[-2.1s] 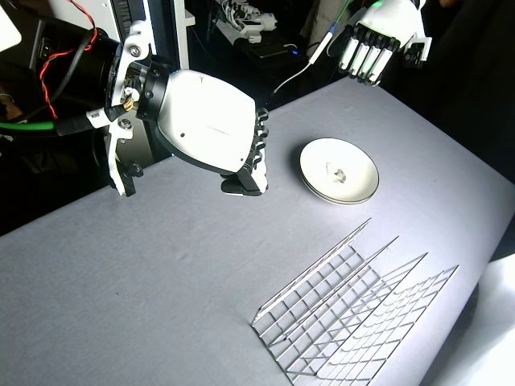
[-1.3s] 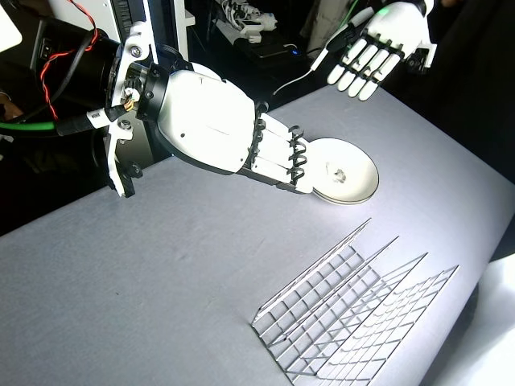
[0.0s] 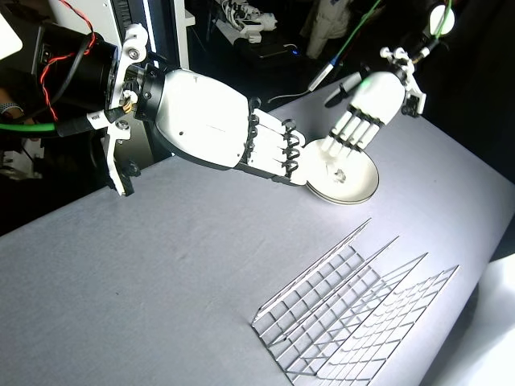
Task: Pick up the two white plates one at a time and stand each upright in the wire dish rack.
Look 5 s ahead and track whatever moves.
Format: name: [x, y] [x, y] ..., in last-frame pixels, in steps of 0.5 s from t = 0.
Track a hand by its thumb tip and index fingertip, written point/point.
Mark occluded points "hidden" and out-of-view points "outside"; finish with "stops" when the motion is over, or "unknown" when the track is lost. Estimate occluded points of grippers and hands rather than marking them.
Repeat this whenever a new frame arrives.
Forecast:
left robot hand: [241, 118] [235, 123] [259, 130] [261, 145] [262, 160] [258, 173] [257, 190] [265, 200] [280, 194] [290, 196] [307, 190]
right robot hand: [327, 105]/[323, 149] [336, 114]/[336, 158] [337, 115]/[336, 158] [331, 119]/[332, 161] [326, 123]/[329, 163] [319, 129]/[326, 164] stops

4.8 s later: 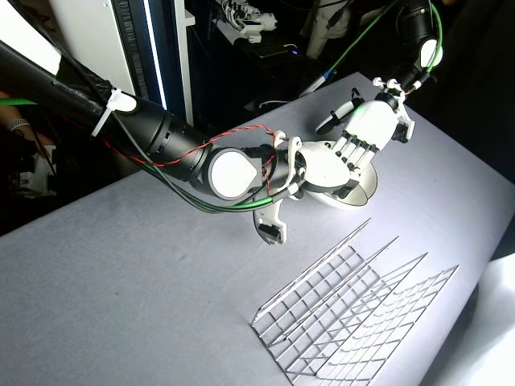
white plate: [333, 175] [332, 174] [331, 173] [334, 168] [343, 159] [352, 149] [371, 144] [389, 149] [396, 179] [387, 223] [376, 259]
left robot hand: [304, 193] [311, 184] [315, 179] [319, 173] [327, 161] [336, 145] [354, 137] [372, 139] [380, 166] [370, 208] [357, 242]
right robot hand: [319, 131]/[326, 165] [322, 126]/[330, 159] [334, 114]/[345, 152] [355, 96]/[372, 139] [372, 81]/[397, 122] [379, 72]/[411, 112] [384, 70]/[415, 111] [386, 69]/[417, 110] [385, 71]/[417, 112] [387, 73]/[418, 113] [389, 74]/[421, 114]

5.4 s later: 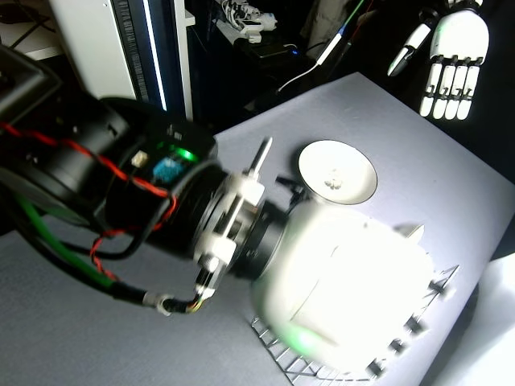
white plate: [367, 288] [350, 313] [341, 318] [337, 317] stops
wire dish rack: [350, 310] [349, 308] [347, 307] [345, 306] [343, 305] stops
left robot hand: [346, 269] [331, 293] [323, 296] [323, 286] [326, 269] [330, 252] [327, 204] [314, 164] [291, 167] [276, 172] [271, 175]
right robot hand: [390, 74]/[424, 114] [389, 75]/[422, 116] [390, 76]/[423, 117] [389, 76]/[421, 118] [385, 76]/[415, 118] [381, 76]/[409, 119] [364, 78]/[392, 118] [345, 91]/[366, 134] [342, 117]/[354, 166] [344, 125]/[361, 169] [342, 121]/[358, 166]

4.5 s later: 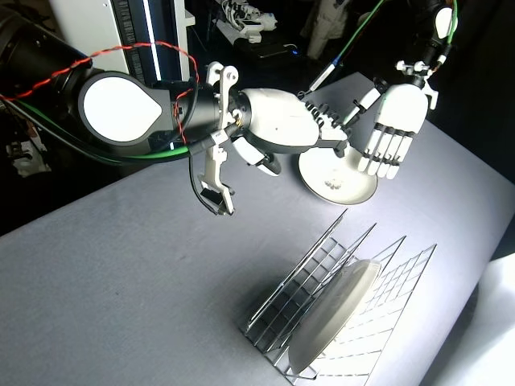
white plate: [338, 172] [338, 172] [343, 173] [348, 173] [352, 174] [352, 174] [352, 173] [352, 170] [349, 167] [340, 161] [332, 156]
left robot hand: [276, 172] [271, 175] [278, 178] [286, 180] [295, 181] [308, 182] [313, 188] [324, 180] [331, 172] [325, 162] [319, 151]
right robot hand: [344, 125]/[361, 169] [342, 121]/[358, 166] [341, 122]/[357, 167] [340, 123]/[356, 167] [339, 124]/[355, 168] [339, 124]/[355, 168] [340, 124]/[355, 168] [340, 124]/[356, 168] [342, 120]/[360, 164] [353, 98]/[375, 143] [363, 77]/[391, 122]

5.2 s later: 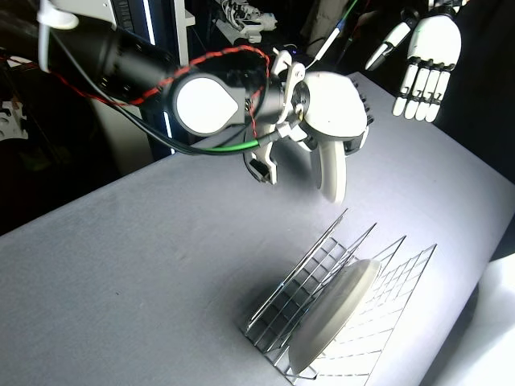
white plate: [328, 154] [337, 143] [349, 137] [368, 153] [364, 184] [359, 215] [353, 241] [345, 249] [338, 255] [333, 257] [331, 257]
left robot hand: [316, 146] [325, 134] [336, 127] [353, 141] [348, 170] [342, 198] [336, 222] [325, 225] [317, 225] [323, 211] [334, 197]
right robot hand: [368, 68]/[397, 113] [373, 69]/[401, 117] [376, 70]/[404, 119] [374, 73]/[404, 119] [373, 74]/[401, 121] [371, 76]/[398, 122] [370, 77]/[396, 123] [370, 78]/[395, 124] [367, 76]/[391, 122] [362, 72]/[383, 117] [360, 71]/[378, 116]

